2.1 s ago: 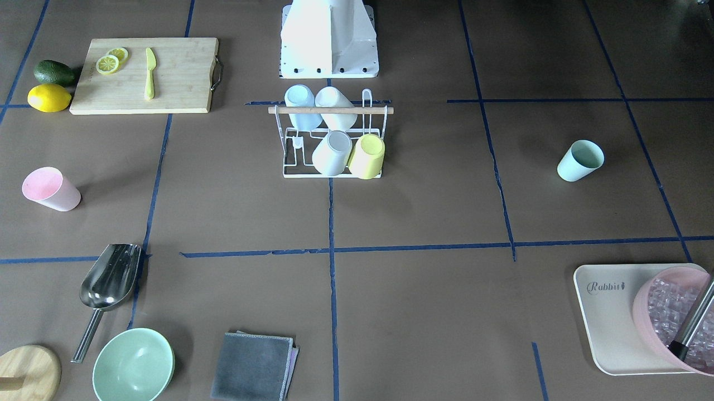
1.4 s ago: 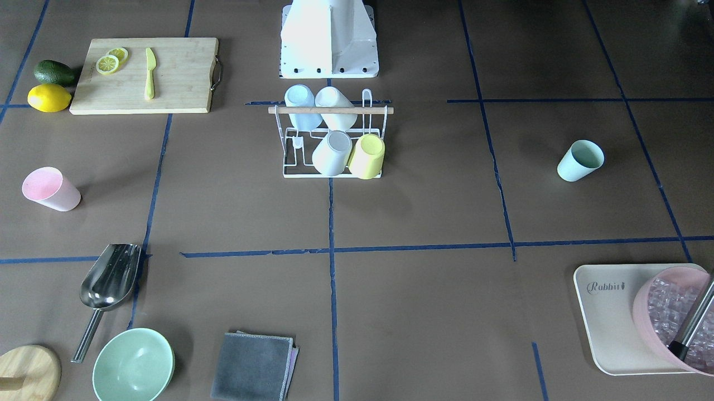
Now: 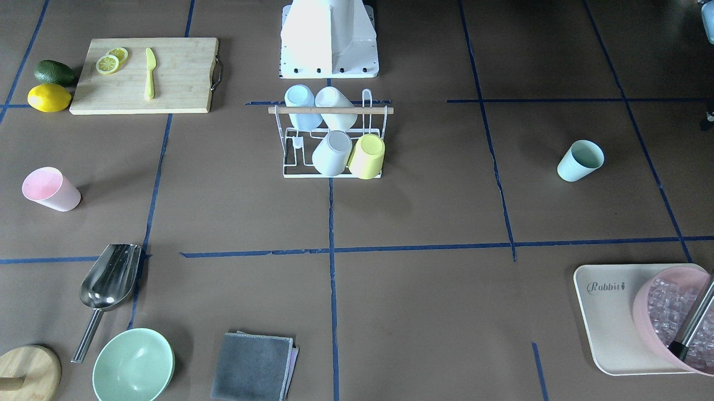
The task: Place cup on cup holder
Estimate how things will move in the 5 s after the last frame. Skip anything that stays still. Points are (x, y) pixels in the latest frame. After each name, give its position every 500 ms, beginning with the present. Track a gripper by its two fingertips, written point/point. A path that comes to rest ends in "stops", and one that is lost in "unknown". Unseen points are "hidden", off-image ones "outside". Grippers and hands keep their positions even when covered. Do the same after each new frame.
robot's left gripper: outside/(703, 128) outside/(689, 122) (664, 156)/(619, 144) (623, 170)/(581, 160) (609, 170)/(568, 162) (605, 173)/(566, 165) (603, 178)/(566, 169) (595, 177)/(559, 169) (593, 174)/(556, 167) (592, 169)/(556, 163) (588, 166)/(553, 160)
robot's right gripper: outside outside (16, 252)/outside (66, 231)/(22, 224) (81, 210)/(38, 206) (79, 195)/(36, 196) (79, 189)/(37, 191) (80, 188)/(39, 191) (72, 188)/(41, 190) (61, 195)/(29, 198) (53, 207)/(18, 215)

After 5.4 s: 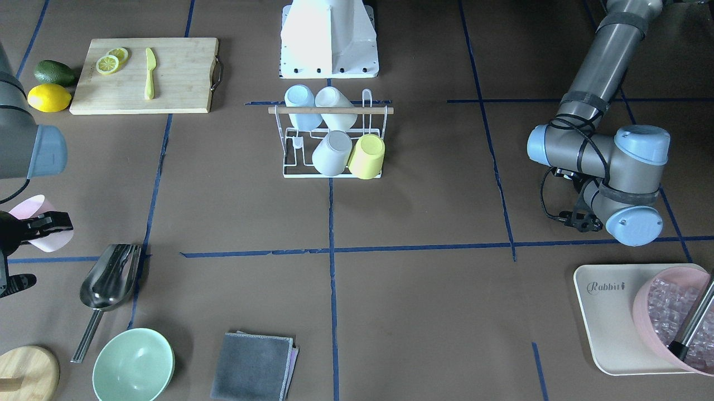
pink cup: (42, 223) (67, 246) (92, 269) (112, 284) (136, 277) (167, 251) (216, 202) (264, 167) (313, 114) stops
mint green cup: hidden hidden (589, 168) (566, 183) (541, 184) (524, 170) (506, 144) (452, 103) (402, 54) (393, 48) (384, 50)
round wooden stand: (25, 376) (25, 376) (25, 376) (34, 381) stops
robot's left gripper: (586, 163)/(556, 157) (584, 158)/(559, 152) (595, 172)/(569, 163) (580, 198)/(556, 181) (532, 209)/(511, 185) (528, 193)/(506, 168) (513, 174)/(488, 149) (448, 129)/(425, 102) (396, 75)/(377, 46) (386, 53)/(370, 26) (377, 70)/(361, 48)
robot's right gripper: (69, 225)/(35, 237) (95, 242)/(63, 258) (115, 256)/(84, 277) (135, 274)/(106, 301) (158, 275)/(130, 307) (196, 240)/(166, 275) (237, 192)/(211, 231) (292, 157)/(273, 195) (335, 97)/(323, 135) (330, 84)/(322, 119) (329, 98)/(321, 132)

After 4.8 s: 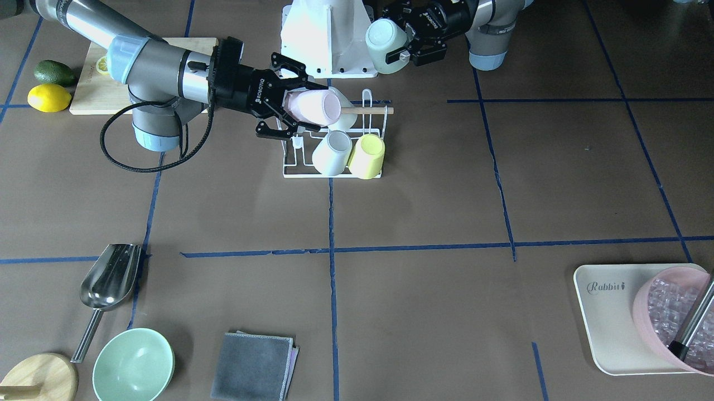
pink cup: (312, 107) (312, 123) (311, 133) (308, 130) (304, 126) (301, 129) (297, 138) (293, 145) stops
mint green cup: (387, 45) (379, 60) (372, 73) (370, 78) (368, 83) (367, 89) (367, 96) stops
robot's left gripper: (383, 61)/(366, 37) (370, 85)/(353, 63) (368, 87)/(352, 66) (363, 95)/(347, 74) (363, 101)/(347, 80) (364, 102)/(349, 81) (372, 102)/(351, 73) (375, 98)/(352, 68) (384, 68)/(358, 35) (409, 70)/(377, 39) (421, 122)/(390, 92)
robot's right gripper: (329, 93)/(322, 127) (327, 109)/(319, 143) (331, 124)/(321, 157) (329, 116)/(321, 149) (321, 114)/(314, 147) (318, 112)/(311, 144) (315, 108)/(305, 152) (314, 110)/(303, 155) (304, 145)/(286, 192) (292, 196)/(261, 240) (258, 240)/(215, 272)

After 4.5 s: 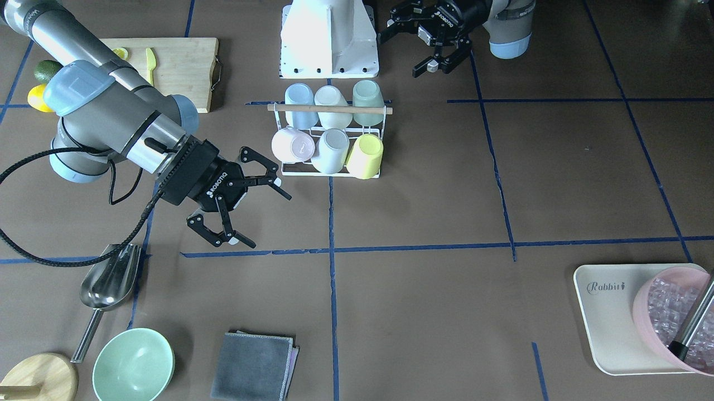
robot's left gripper: (410, 74)/(378, 43) (422, 125)/(392, 95) (470, 157)/(439, 127) (517, 167)/(480, 146) (567, 174)/(526, 160) (660, 180)/(612, 169) outside/(698, 153) outside outside outside outside
robot's right gripper: (290, 200)/(258, 244) (254, 243)/(210, 274) (207, 260)/(157, 277) (174, 257)/(122, 272) (113, 257)/(58, 272) (4, 243)/outside outside outside outside outside outside

